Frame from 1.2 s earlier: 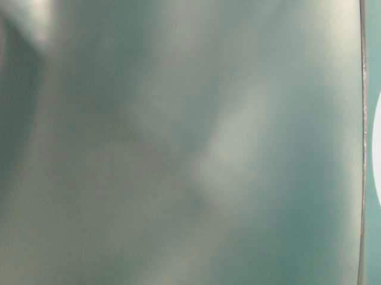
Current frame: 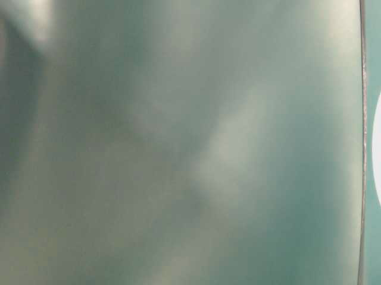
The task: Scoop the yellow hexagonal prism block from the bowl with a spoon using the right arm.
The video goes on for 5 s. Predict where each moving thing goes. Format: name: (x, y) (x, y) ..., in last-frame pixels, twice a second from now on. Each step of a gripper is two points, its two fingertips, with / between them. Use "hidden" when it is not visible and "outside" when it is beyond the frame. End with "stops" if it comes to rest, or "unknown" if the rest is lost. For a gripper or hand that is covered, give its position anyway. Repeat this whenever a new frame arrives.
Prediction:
red plastic spoon: hidden hidden hidden hidden hidden hidden hidden (362, 48) (355, 54) (343, 66) (349, 67)
black robot gripper: outside outside outside outside outside outside outside (348, 8)/(358, 4) (338, 20)/(347, 15) (321, 42)/(327, 35) (338, 60)/(341, 52)

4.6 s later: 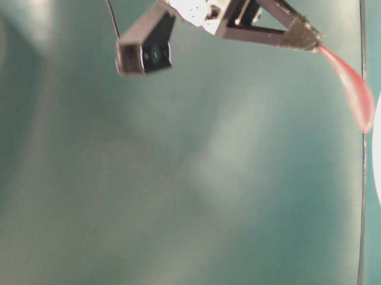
red plastic spoon: (341, 68) (351, 66) hidden hidden hidden (376, 122) (369, 143) (348, 162) (258, 137) (215, 124) (217, 122)
yellow hexagonal block: hidden hidden hidden hidden hidden hidden hidden (366, 214) (263, 172) (213, 151) (215, 150)
black robot gripper: (317, 46)/(322, 39) (344, 63)/(346, 56) (380, 62)/(380, 56) (380, 78)/(380, 71) (380, 101)/(380, 94) (380, 133)/(380, 124) (369, 146)/(371, 137) (338, 149)/(344, 140) (249, 117)/(259, 111) (206, 101)/(218, 96) (208, 99)/(221, 94)

